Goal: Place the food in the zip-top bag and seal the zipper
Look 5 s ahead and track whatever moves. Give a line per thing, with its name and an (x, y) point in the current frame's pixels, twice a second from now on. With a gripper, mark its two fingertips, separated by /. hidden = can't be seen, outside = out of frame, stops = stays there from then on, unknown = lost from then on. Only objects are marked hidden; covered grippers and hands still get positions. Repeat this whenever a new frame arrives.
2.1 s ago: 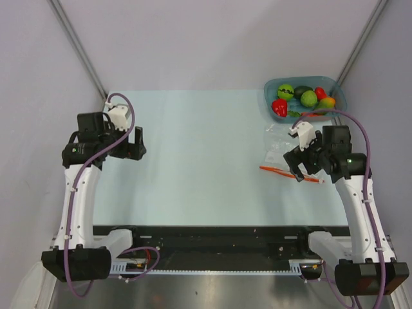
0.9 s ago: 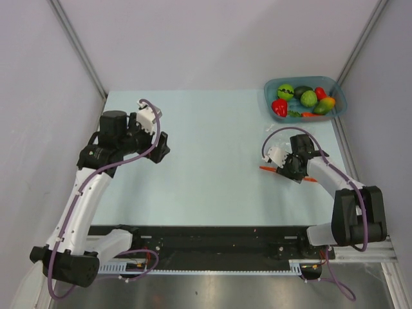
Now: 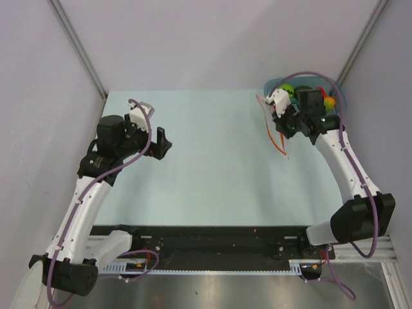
clear zip-top bag with orange zipper: (272, 127) (232, 132) (210, 135) (216, 133) (227, 141) (217, 143) (213, 136) (209, 135) (205, 145) (200, 141) (201, 138)
left gripper: (169, 150)/(165, 131) (177, 142)/(170, 122) (189, 137)/(182, 122) (206, 139)/(205, 135) (200, 135)/(195, 115) (214, 137)/(209, 114) (202, 137)/(199, 122) (186, 134)/(186, 132) (193, 139)/(194, 137) (200, 135)/(201, 133) (205, 130)/(207, 128)
right gripper: (283, 136)/(278, 129) (238, 138)/(236, 135) (214, 140)/(214, 138) (224, 140)/(224, 138) (242, 143)/(242, 141) (219, 147)/(219, 145) (223, 140)/(223, 138) (235, 137)/(235, 135) (245, 134)/(242, 132) (285, 102)/(275, 97) (284, 110)/(275, 105)

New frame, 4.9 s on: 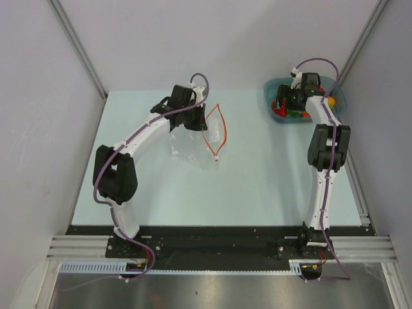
clear zip-top bag with orange zipper: (200, 138) (204, 135) (208, 132) (220, 129) (225, 131) (222, 131) (215, 131) (223, 131) (233, 111) (225, 113) (225, 114)
red bell pepper: (279, 108) (280, 108) (281, 108) (274, 83) (235, 106) (235, 119) (227, 128) (214, 138) (231, 116) (226, 126) (226, 126)
left gripper: (205, 131)/(206, 129) (211, 126)/(212, 124) (217, 122)/(219, 120) (226, 117)/(227, 115) (228, 117)/(228, 115) (224, 117)/(224, 115) (225, 115)/(225, 113) (224, 115)/(224, 113) (210, 100)/(210, 98) (209, 113)/(210, 111) (211, 114)/(211, 112)
right gripper: (285, 111)/(276, 105) (284, 109)/(274, 105) (284, 108)/(274, 104) (280, 87)/(270, 79) (241, 109)/(232, 103) (243, 119)/(232, 113) (252, 114)/(245, 110) (247, 127)/(246, 125) (256, 106)/(255, 104) (268, 99)/(257, 94) (288, 97)/(274, 89)

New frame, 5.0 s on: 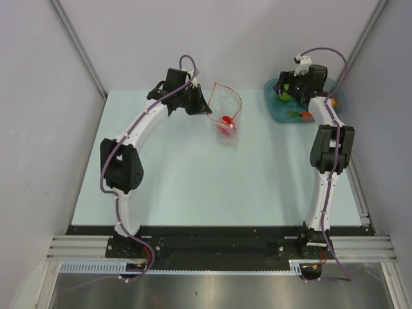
clear zip-top bag with orange zipper: (225, 114) (227, 114) (228, 115) (229, 115) (232, 116) (232, 117) stops
small striped watermelon: (286, 93) (286, 93) hidden (272, 80) (234, 94) (230, 119) (236, 117) stops
light green bumpy fruit: hidden hidden (311, 98) hidden (311, 98) (311, 98) (311, 98) (311, 98) (311, 98) hidden (305, 82)
left gripper: (211, 114)/(211, 112) (212, 116)/(212, 114) (213, 117)/(213, 115) (215, 117)/(215, 115) (218, 118)/(218, 116) stops
right gripper: (288, 97)/(274, 89) (287, 102)/(276, 96) (286, 103)/(277, 95) (276, 96)/(266, 88) (246, 114)/(230, 106) (243, 120)/(229, 114) (271, 95)/(258, 86) (307, 96)/(294, 92) (311, 103)/(299, 98) (312, 107)/(302, 100) (310, 92)/(301, 86)

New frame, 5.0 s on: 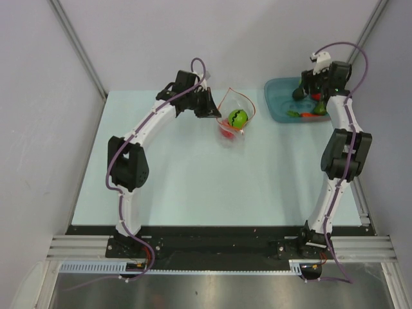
light green bumpy fruit: (308, 82) (248, 78) (237, 116) (235, 132) (235, 132) (235, 132) (235, 133) stops
dark green avocado: (301, 93) hidden (302, 93) hidden (302, 93) (302, 93) hidden hidden hidden (262, 66) (239, 109)
right gripper: (312, 92)/(303, 86) (260, 98)/(244, 87) (248, 128)/(234, 122) (267, 105)/(252, 97) (293, 94)/(283, 85) (301, 101)/(292, 92) (298, 104)/(289, 93) (298, 102)/(289, 92) (293, 95)/(282, 85) (272, 83)/(258, 72) (251, 117)/(237, 111)

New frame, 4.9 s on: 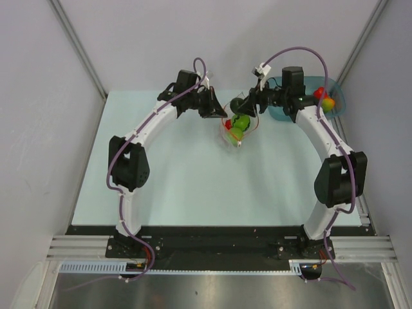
clear zip-top bag with orange zipper: (239, 122) (240, 126) (238, 128) (234, 130) (231, 131) stops
red bell pepper: (232, 127) (231, 128) (230, 129) (223, 131) (218, 132) (218, 132) (226, 134) hidden hidden hidden hidden
small striped watermelon: (241, 122) (242, 127) (243, 128) (238, 130) (233, 131) (232, 131) (237, 132) (234, 134) stops
light green bumpy fruit: (236, 135) (233, 142) (231, 142) (225, 144) (221, 145) (220, 145) (226, 149) (224, 153) (223, 155) stops
dark green avocado: (238, 106) (246, 132) (246, 137) (241, 139) (237, 140) (236, 140) (232, 139) (223, 140) (218, 141) stops
left gripper: (227, 118)/(227, 116) (228, 119)/(228, 117) (227, 121)/(227, 119) (225, 122)/(225, 120) (224, 123)/(224, 121) (224, 124)/(224, 122) (217, 124)/(218, 122) (214, 124)/(215, 122) (213, 123)/(215, 121) (216, 121)/(217, 119) (218, 119)/(219, 117)
right gripper: (252, 116)/(238, 109) (250, 125)/(235, 119) (254, 129)/(248, 125) (258, 133)/(255, 130) (257, 137)/(254, 135) (249, 138)/(249, 136) (249, 132)/(248, 130) (251, 127)/(249, 123) (258, 121)/(254, 118) (274, 117)/(270, 113) (291, 112)/(285, 108)

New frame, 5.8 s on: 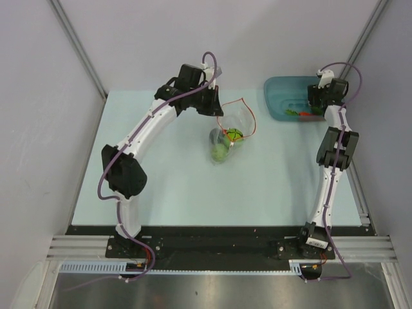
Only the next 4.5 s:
right gripper: (316, 105)/(308, 100) (316, 102)/(310, 97) (319, 98)/(314, 94) (322, 83)/(315, 79) (322, 82)/(313, 79) (316, 104)/(308, 100) (320, 98)/(313, 94) (324, 91)/(319, 86) (325, 98)/(319, 90) (326, 103)/(318, 93)

